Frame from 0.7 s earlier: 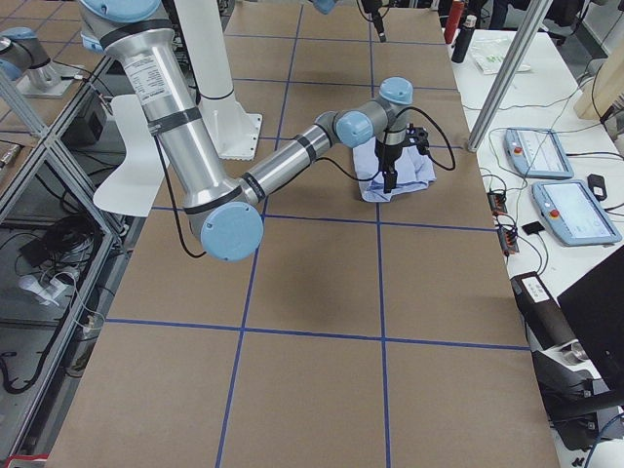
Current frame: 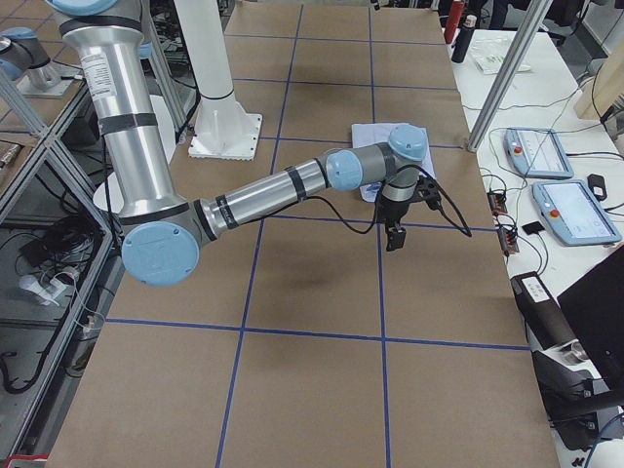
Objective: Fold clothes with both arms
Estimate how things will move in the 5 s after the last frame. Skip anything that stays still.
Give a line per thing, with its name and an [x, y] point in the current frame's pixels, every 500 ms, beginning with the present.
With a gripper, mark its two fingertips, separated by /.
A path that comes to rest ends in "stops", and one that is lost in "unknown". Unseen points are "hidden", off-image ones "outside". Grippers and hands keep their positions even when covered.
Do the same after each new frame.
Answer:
robot's left gripper: [378, 1]/[377, 10] outside/[370, 1] outside outside outside outside outside stops
robot's right gripper: [380, 224]/[389, 250] [372, 241]/[379, 269] [356, 269]/[359, 299] [351, 275]/[353, 306] [344, 279]/[344, 311] [340, 282]/[339, 314] [336, 287]/[333, 321] [333, 294]/[329, 328] [334, 300]/[329, 334] stops

